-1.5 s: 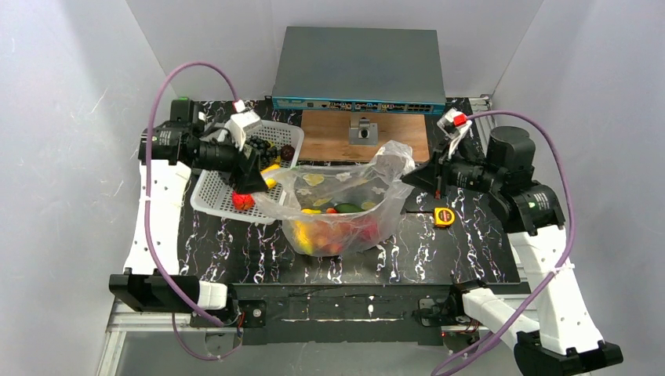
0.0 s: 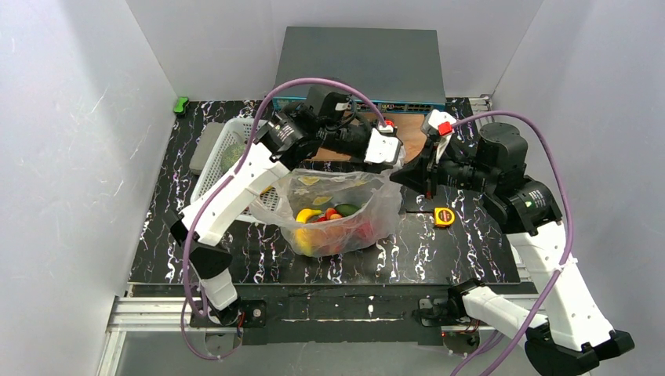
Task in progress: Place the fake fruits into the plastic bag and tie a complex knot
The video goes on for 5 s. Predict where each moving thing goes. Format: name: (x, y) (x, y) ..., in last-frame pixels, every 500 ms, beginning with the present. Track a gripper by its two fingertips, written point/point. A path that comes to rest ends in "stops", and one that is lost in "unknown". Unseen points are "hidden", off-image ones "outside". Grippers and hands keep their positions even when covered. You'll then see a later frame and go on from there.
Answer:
clear plastic bag of fake fruits: (335, 210) (335, 210) (336, 210) (338, 212) (338, 214) (338, 217) (343, 221) (344, 226) (335, 224) stops
robot's left gripper: (403, 146)/(398, 167) (398, 157)/(398, 158) (387, 159)/(387, 160) (390, 149)/(390, 151) (383, 136)/(384, 139) (336, 163)/(342, 201) (343, 218)/(343, 219) (335, 212)/(340, 228) (349, 170)/(358, 192) (364, 174)/(365, 178) (361, 168)/(362, 168)
robot's right gripper: (390, 175)/(390, 175) (390, 184)/(406, 161) (382, 179)/(397, 147) (365, 195)/(372, 161) (360, 182)/(360, 180) (362, 183)/(362, 183) (362, 184)/(362, 184) (358, 186)/(358, 186) (353, 191)/(353, 191) (349, 197)/(349, 195) (361, 190)/(378, 173)

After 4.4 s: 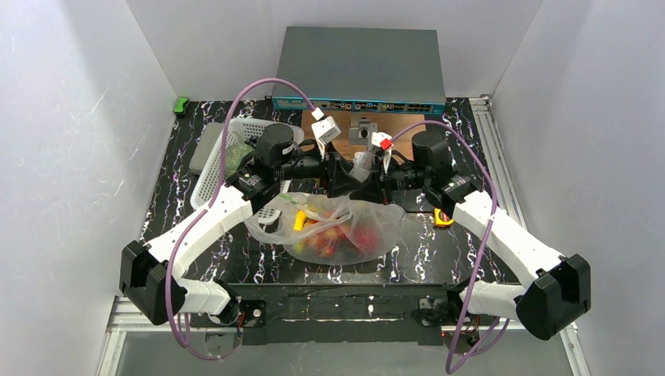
clear plastic bag of fake fruits: (334, 223) (332, 222) (332, 220) (330, 216) (331, 217) (333, 218) (335, 219) (337, 219) (344, 213) stops
robot's left gripper: (358, 172)/(364, 185) (365, 173)/(365, 174) (357, 161)/(358, 161) (341, 152)/(342, 152) (336, 154)/(337, 154) (297, 175)/(300, 209) (315, 181)/(312, 220) (321, 205)/(318, 220) (328, 169)/(329, 170) stops
robot's right gripper: (349, 195)/(349, 195) (354, 199)/(363, 178) (342, 179)/(364, 169) (339, 194)/(354, 188) (339, 198)/(339, 198) (347, 200)/(347, 200) (348, 200)/(348, 200) (354, 200)/(354, 200) (364, 192)/(364, 192) (358, 195)/(380, 177) (335, 190)/(352, 163)

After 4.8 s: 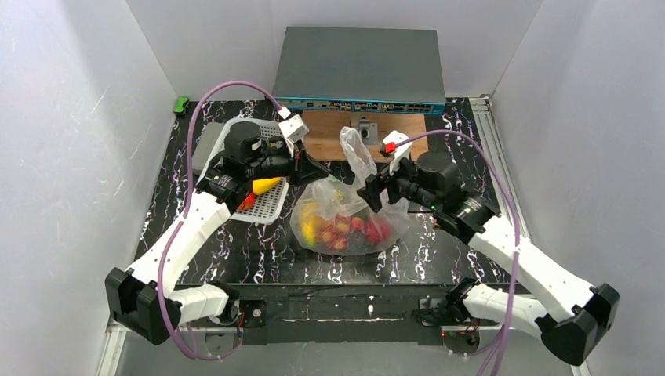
robot's left gripper: (329, 172)/(329, 173) (331, 170)/(331, 170) (330, 165)/(331, 166) (318, 154)/(319, 154) (285, 148)/(298, 166) (294, 182)/(296, 203) (317, 185)/(317, 187) (316, 184)/(316, 185) (315, 184)/(315, 185) (316, 182)/(316, 183) (325, 190)/(325, 191)
robot's right gripper: (358, 191)/(380, 170) (322, 189)/(338, 163) (309, 190)/(318, 176) (315, 208)/(318, 202) (321, 213)/(321, 213) (320, 212)/(320, 212) (317, 211)/(318, 209) (316, 217)/(327, 190) (331, 215)/(337, 182) (374, 197)/(384, 175) (362, 187)/(365, 180)

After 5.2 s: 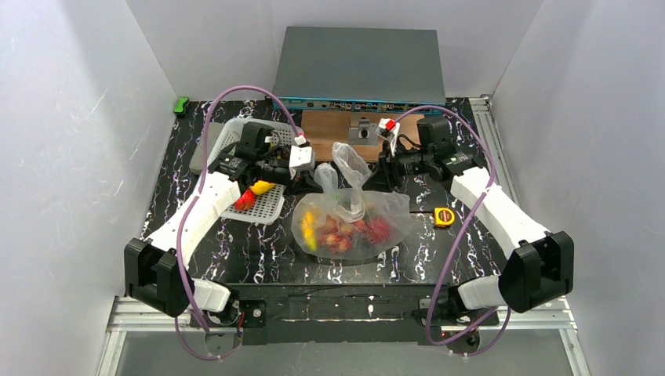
robot's left gripper: (325, 190)/(325, 191) (339, 190)/(339, 191) (347, 189)/(347, 190) (350, 193)/(350, 194) (348, 191)/(347, 202) (327, 136)/(330, 163) (341, 167)/(341, 172) (337, 160)/(337, 161) (345, 208)/(345, 209) (349, 217)/(350, 218) (325, 174)/(326, 175)
robot's right gripper: (361, 187)/(364, 180) (353, 198)/(355, 184) (347, 200)/(349, 187) (346, 199)/(349, 184) (349, 190)/(349, 190) (349, 195)/(349, 195) (349, 200)/(349, 199) (358, 205)/(358, 204) (353, 193)/(353, 193) (356, 197)/(356, 197) (361, 197)/(361, 197)

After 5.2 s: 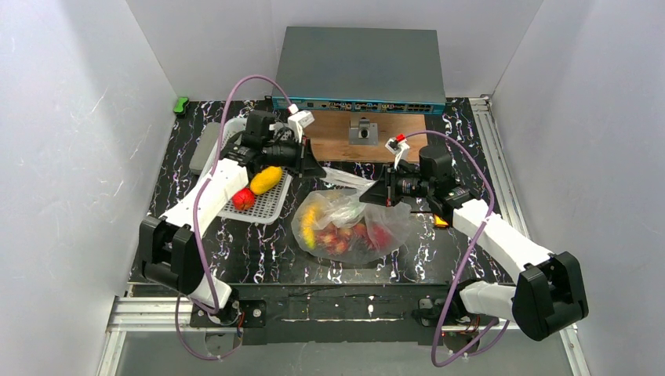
clear plastic bag of fake fruits: (349, 221) (349, 222) (350, 222) (354, 219) (357, 216) (356, 215) (348, 216) (338, 218) (338, 218) (334, 220) (330, 222)
robot's left gripper: (324, 173)/(324, 173) (324, 182)/(324, 182) (351, 219)/(351, 220) (349, 202)/(350, 202) stops
robot's right gripper: (361, 197)/(361, 197) (361, 190)/(361, 190) (361, 190)/(361, 190) (359, 184)/(359, 184) (367, 187)/(380, 182) (386, 176)/(388, 176) (367, 208)/(369, 208) (349, 216)/(353, 215) (367, 203)/(370, 202) (354, 206)/(360, 204) (335, 212)/(343, 209)

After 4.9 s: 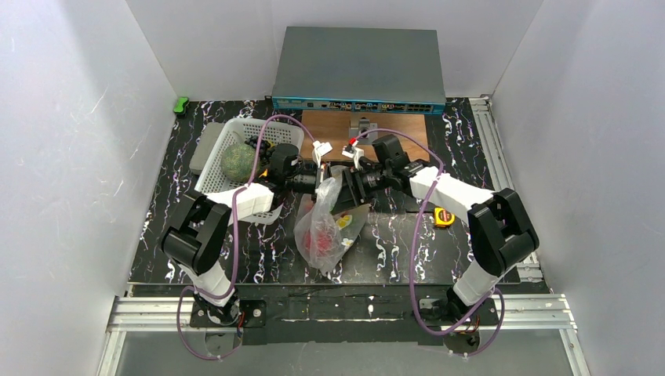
robot's left gripper: (351, 205)/(352, 205) (351, 208)/(351, 208) (352, 209)/(352, 209) (353, 212)/(353, 212) (353, 210)/(354, 210) (354, 208)/(354, 208) (353, 208)/(353, 208) (349, 210)/(351, 209) (329, 206)/(332, 205) (314, 196)/(318, 206) (321, 199)/(325, 202)
robot's right gripper: (331, 211)/(339, 208) (351, 205)/(361, 201) (353, 207)/(356, 207) (340, 196)/(343, 195) (350, 205)/(354, 203) stops

